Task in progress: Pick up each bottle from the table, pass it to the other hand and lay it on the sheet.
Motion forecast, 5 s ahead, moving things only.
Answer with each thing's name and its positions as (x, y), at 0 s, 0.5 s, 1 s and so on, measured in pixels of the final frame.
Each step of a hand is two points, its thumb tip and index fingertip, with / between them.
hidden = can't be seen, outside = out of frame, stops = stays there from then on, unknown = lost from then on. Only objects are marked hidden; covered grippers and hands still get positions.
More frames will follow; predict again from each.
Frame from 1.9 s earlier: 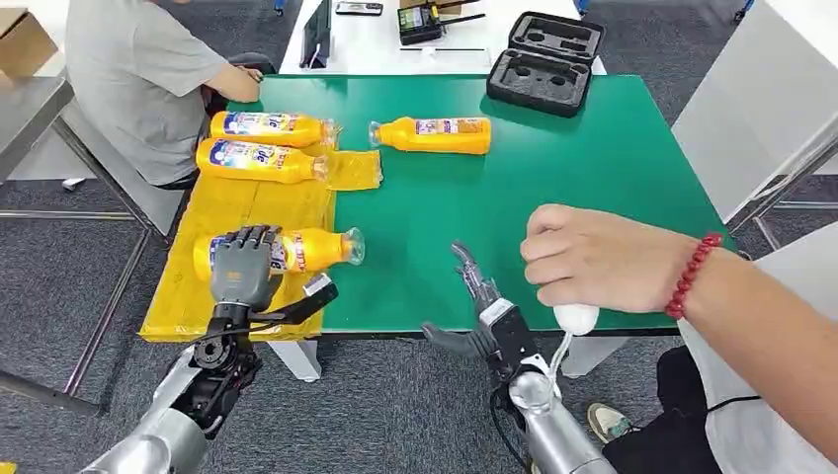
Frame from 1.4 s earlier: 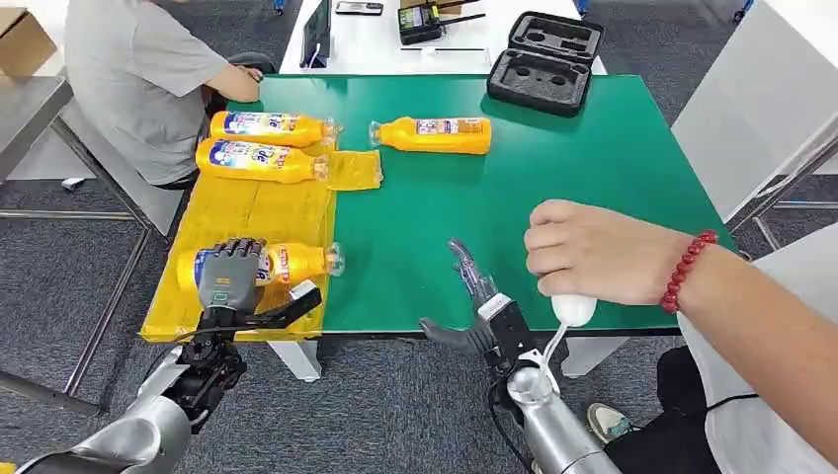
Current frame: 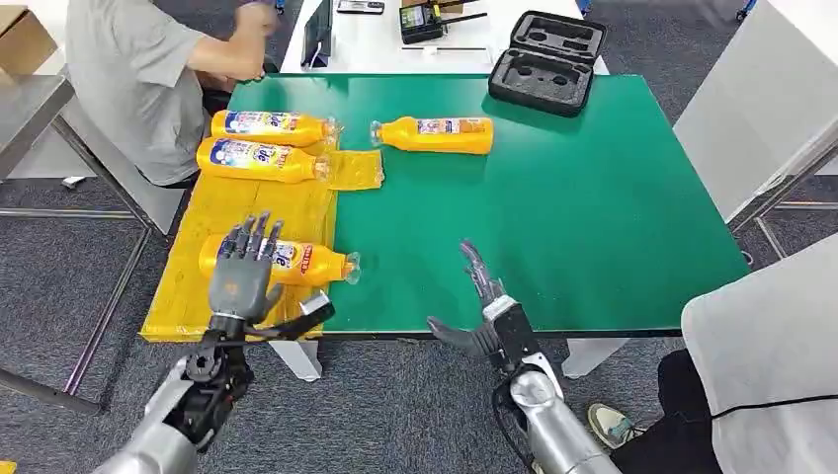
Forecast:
orange juice bottle: (276, 262) (276, 259) (265, 237) (253, 215) (246, 201) stops
orange juice bottle: (433, 135) (443, 140) (444, 190) (446, 240) (446, 270) (446, 270) (446, 270) (446, 268) (447, 267) (446, 247) (443, 223)
white VR controller: hidden hidden hidden hidden hidden (812, 17) (793, 24) (782, 28) (775, 21) (785, 13) (806, 19)
left robot hand: (280, 285)/(279, 221) (246, 299)/(216, 234) (286, 302)/(242, 237) (326, 305)/(268, 239) (353, 304)/(288, 238) (360, 297)/(297, 231) (365, 296)/(302, 228) (366, 295)/(304, 229) (367, 295)/(304, 229) (359, 291)/(292, 229) (352, 289)/(287, 232)
right robot hand: (429, 319)/(465, 242) (452, 330)/(492, 255) (465, 318)/(498, 243) (479, 307)/(503, 230) (487, 298)/(504, 223) (488, 292)/(498, 223) (487, 296)/(494, 234) (490, 305)/(493, 241) (489, 299)/(494, 244) (489, 285)/(500, 234) (485, 275)/(500, 222)
seated person's right hand: (271, 16)/(278, 24) (388, 157)/(405, 145) (339, 170)/(351, 173) (291, 183)/(298, 200) (262, 191)/(266, 216) outside outside outside outside outside outside
operator's right hand: outside outside outside outside (828, 16)/(795, 17) (824, 25)/(769, 21) (803, 39)/(749, 34) (787, 46)/(744, 42) (781, 35)/(740, 34) (792, 15)/(753, 26) (810, 9)/(774, 37)

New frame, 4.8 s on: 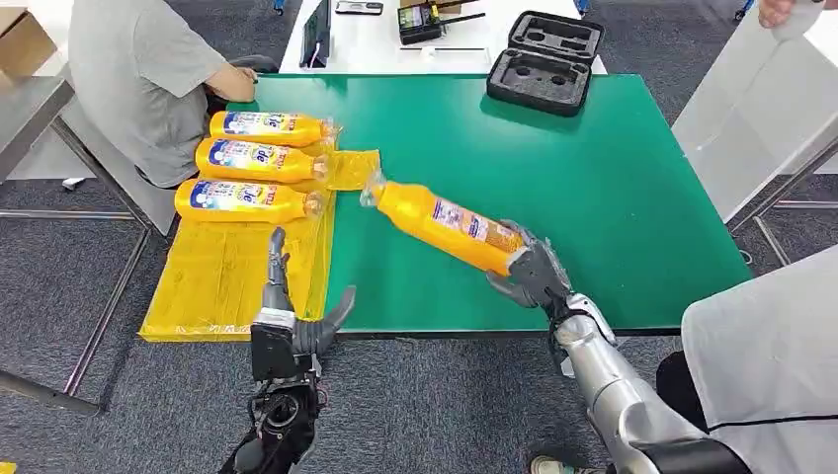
orange juice bottle: (445, 228) (439, 215) (421, 213) (388, 242) (375, 263) (371, 270) (371, 270) (376, 264) (381, 258) (374, 261) (367, 265)
white VR controller: (797, 9) (819, 35) (834, 62) (821, 89) (805, 105) (801, 98) (809, 65) (809, 86) (809, 107) stops
left robot hand: (351, 288)/(280, 229) (355, 291)/(298, 236) (365, 295)/(321, 241) (379, 293)/(337, 248) (380, 287)/(334, 257) (378, 284)/(330, 261) (377, 279)/(333, 262) (386, 290)/(344, 260) (395, 301)/(356, 258) (391, 298)/(350, 262) (387, 296)/(343, 266)
right robot hand: (490, 275)/(504, 223) (478, 274)/(495, 220) (460, 282)/(476, 225) (436, 307)/(445, 247) (426, 323)/(431, 262) (424, 329)/(428, 270) (423, 329)/(427, 270) (428, 323)/(433, 265) (432, 318)/(439, 259) (424, 324)/(431, 265) (417, 330)/(423, 270)
operator's right hand: (804, 1)/(767, 22) (819, 22)/(784, 58) (831, 40)/(803, 88) (828, 66)/(802, 105) (824, 93)/(780, 123) (818, 82)/(778, 114) (829, 58)/(782, 82) (827, 77)/(784, 104) (825, 96)/(787, 126) stops

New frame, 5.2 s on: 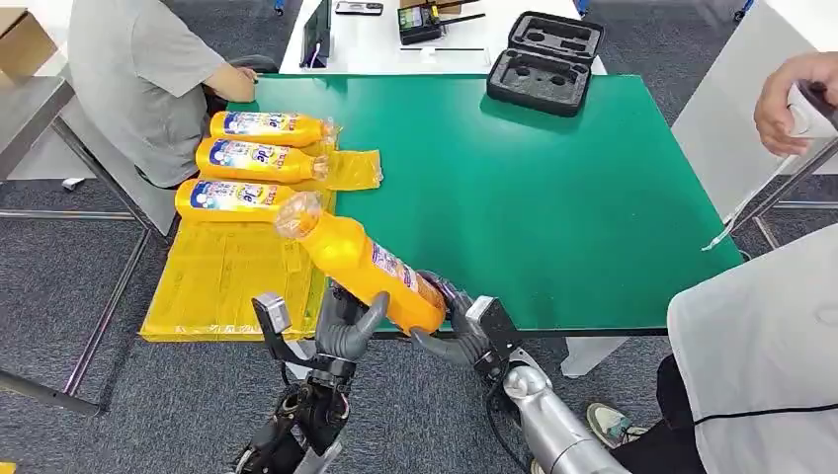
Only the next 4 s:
orange juice bottle: (364, 266) (367, 268) (343, 250) (313, 226) (299, 228) (291, 243) (282, 263) (273, 259) (276, 255)
white VR controller: hidden hidden hidden (712, 268) (651, 283) (582, 305) (555, 322) (581, 308) (630, 295)
white VR controller: (813, 110) (802, 101) (800, 98) (800, 97) (804, 99) (807, 101) (804, 103) (800, 103) (796, 103)
left robot hand: (385, 295)/(340, 267) (388, 297)/(343, 267) (355, 279)/(325, 237) (313, 256)/(303, 200) (299, 256)/(299, 202) (292, 266)/(301, 220) (283, 284)/(296, 241) (274, 286)/(284, 233) (275, 285)/(283, 223)
right robot hand: (414, 333)/(420, 272) (412, 338)/(427, 267) (409, 338)/(428, 263) (406, 337)/(427, 260) (401, 335)/(422, 258) (395, 333)/(415, 257) (393, 334)/(411, 260) stops
operator's left hand with red bracelet: outside outside outside (725, 194)/(659, 207) (655, 215)/(604, 227) (576, 244)/(541, 253) (544, 259)/(510, 269) (565, 239)/(523, 251) (606, 217)/(553, 230)
operator's right hand: (830, 99)/(790, 130) (825, 91)/(768, 118) (824, 88)/(763, 113) (825, 87)/(762, 110) (826, 86)/(765, 111) (827, 87)/(768, 113) (823, 91)/(766, 115) (818, 93)/(763, 115) (814, 93)/(759, 114)

